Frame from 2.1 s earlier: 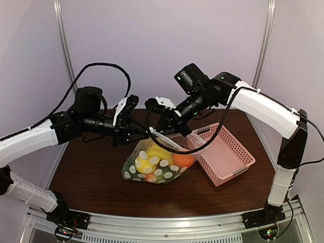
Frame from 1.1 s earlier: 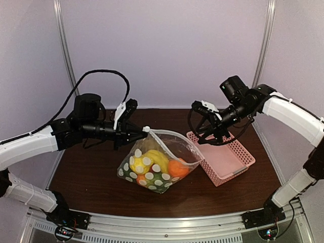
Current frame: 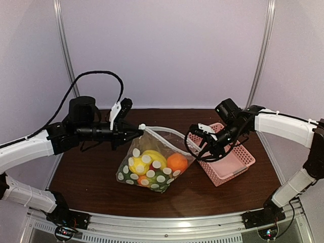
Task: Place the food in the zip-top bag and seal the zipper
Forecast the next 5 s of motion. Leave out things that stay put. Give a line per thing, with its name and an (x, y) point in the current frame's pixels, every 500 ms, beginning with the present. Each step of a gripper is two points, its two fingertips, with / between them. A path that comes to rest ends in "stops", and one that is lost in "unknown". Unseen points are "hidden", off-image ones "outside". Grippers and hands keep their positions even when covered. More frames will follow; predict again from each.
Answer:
clear polka-dot zip-top bag: (156, 158) (156, 156) (160, 153) (163, 153) (164, 146) (160, 151) (158, 153) (157, 154) stops
yellow toy bananas: (153, 159) (153, 156) (158, 150) (163, 150) (163, 145) (158, 151) (155, 152) (153, 152) stops
toy orange: (177, 162) (177, 160) (183, 152) (185, 149) (184, 143) (180, 149) (178, 148) (176, 150) stops
yellow toy lemon: (139, 165) (139, 164) (143, 161) (149, 162) (149, 157) (145, 161) (143, 164) (141, 164) stops
red toy apple: (154, 166) (155, 164) hidden hidden hidden (159, 160) (157, 160) (155, 160) stops
green toy vegetable: (159, 179) (160, 176) (167, 169) (172, 168) (172, 162) (169, 168) (168, 168) (165, 169) (165, 170) stops
robot's left gripper: (143, 133)/(143, 133) (141, 131)/(141, 132) (135, 133)/(135, 133) (133, 134)/(133, 134) (136, 135)/(136, 136) (135, 134)/(135, 134) (132, 135)/(132, 135) (132, 137)/(132, 137) (133, 139)/(133, 139) stops
robot's right gripper: (197, 159)/(196, 154) (196, 152)/(196, 152) (202, 144)/(202, 144) (203, 129)/(203, 129) (204, 138)/(204, 138) (201, 137)/(201, 128) (161, 129)/(160, 117) (139, 132)/(138, 121) (132, 138)/(131, 128) (130, 138)/(129, 131) (130, 138)/(129, 132)

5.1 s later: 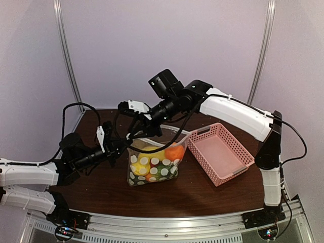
robot's left gripper: (132, 140)/(132, 140) (132, 140)/(132, 140) (130, 141)/(130, 141) (128, 141)/(128, 141) (134, 137)/(138, 143) (138, 139)/(139, 139) (130, 139)/(130, 139) (126, 137)/(126, 138) (126, 138)/(126, 138) (128, 139)/(128, 139) (129, 139)/(129, 139)
robot's right gripper: (130, 138)/(129, 133) (129, 138)/(129, 136) (131, 137)/(130, 136) (134, 137)/(134, 136) (141, 135)/(141, 134) (142, 138)/(142, 136) (143, 137)/(142, 136) (153, 135)/(153, 133) (169, 133)/(169, 132) (181, 132)/(181, 131) (190, 132)/(190, 131)

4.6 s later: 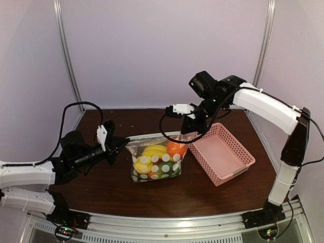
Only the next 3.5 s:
clear polka-dot zip-top bag: (158, 156) (158, 156) (159, 156) (159, 142) (155, 146) (157, 161) stops
yellow toy bananas: (155, 152) (155, 152) (155, 152) (156, 139) (151, 140) (154, 157) stops
toy orange: (177, 148) (177, 148) (178, 148) (174, 133) (171, 146) (173, 167) stops
yellow toy lemon: (143, 165) (144, 165) (144, 165) (146, 150) (141, 153) (142, 168) stops
red toy apple: (157, 160) (157, 160) (157, 160) (159, 149) hidden (152, 149) stops
green toy vegetable: (167, 168) (167, 168) (168, 168) (171, 152) (158, 154) (166, 146) stops
robot's left gripper: (128, 139)/(128, 139) (129, 139)/(129, 139) (129, 139)/(129, 139) (135, 125)/(135, 125) (137, 128)/(138, 130) (127, 148)/(130, 153) (112, 115)/(123, 121) (88, 97)/(110, 102)
robot's right gripper: (184, 132)/(184, 131) (190, 132)/(190, 131) (193, 132)/(193, 131) (187, 117)/(188, 116) (186, 135)/(186, 134) (192, 169)/(190, 160) (208, 128)/(214, 112) (240, 92)/(259, 89)

